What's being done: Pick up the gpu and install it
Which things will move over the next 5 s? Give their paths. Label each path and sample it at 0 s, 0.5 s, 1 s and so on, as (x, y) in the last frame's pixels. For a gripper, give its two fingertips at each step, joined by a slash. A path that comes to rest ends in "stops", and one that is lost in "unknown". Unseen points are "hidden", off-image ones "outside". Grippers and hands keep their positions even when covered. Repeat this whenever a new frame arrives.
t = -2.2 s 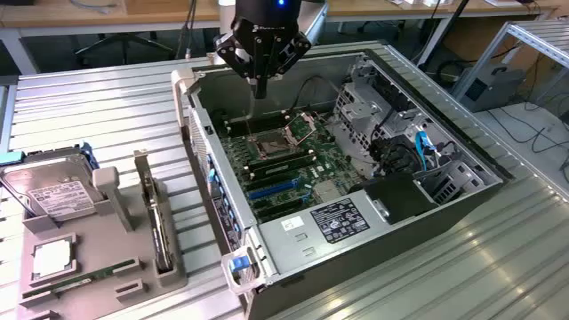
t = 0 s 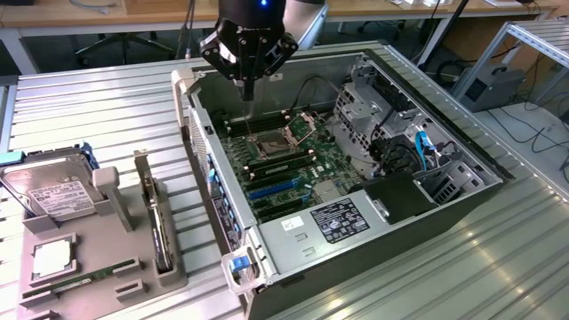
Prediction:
gripper: (247, 95)/(246, 95) (235, 97)/(235, 97) (222, 99)/(222, 99) (201, 103)/(201, 103) (188, 105)/(187, 105) (175, 107)/(175, 107) (158, 110)/(158, 110) (146, 112)/(146, 112) (136, 113)/(136, 113) (131, 114)/(130, 114) (131, 115)/(130, 115)

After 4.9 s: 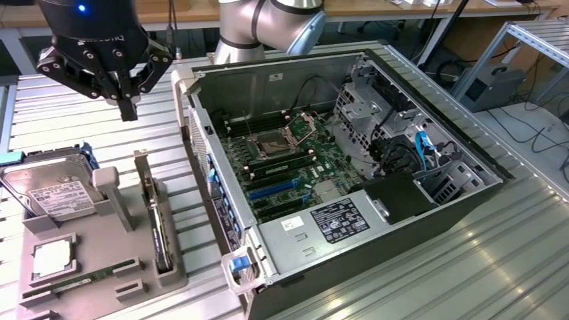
gripper: (131, 115)/(130, 115) (132, 119)/(131, 119) (133, 129)/(133, 129) (134, 139)/(134, 139) (135, 149)/(134, 149) (135, 158)/(134, 158) (135, 167)/(134, 167) (135, 168)/(134, 168) (135, 168)/(134, 168) (135, 168)/(134, 168) (144, 166)/(125, 170)

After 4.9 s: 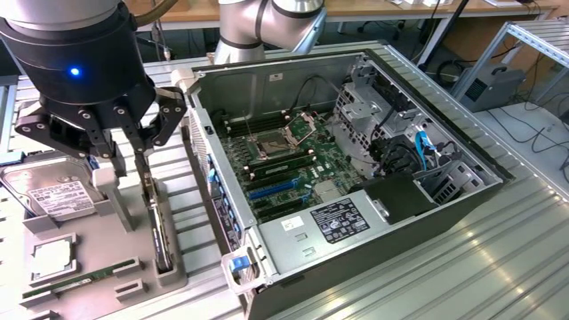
gripper: (143, 166)/(126, 170) (147, 165)/(121, 170) (148, 165)/(121, 170) (151, 164)/(118, 170) (152, 168)/(119, 174) (154, 175)/(123, 181) (156, 180)/(125, 187) (156, 182)/(126, 188) (161, 196)/(132, 202) (162, 200)/(135, 206) (164, 206)/(137, 212)

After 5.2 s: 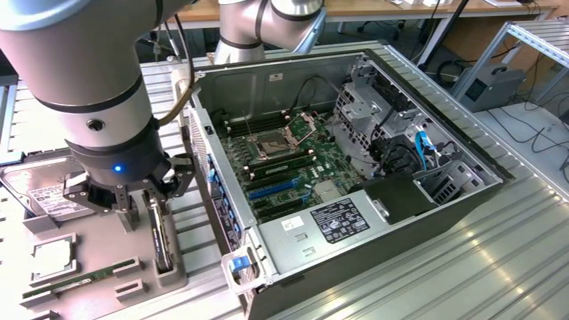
gripper: (164, 208)/(138, 214) (166, 212)/(140, 218) (167, 216)/(142, 222) (169, 218)/(144, 224) (170, 222)/(146, 228) stops

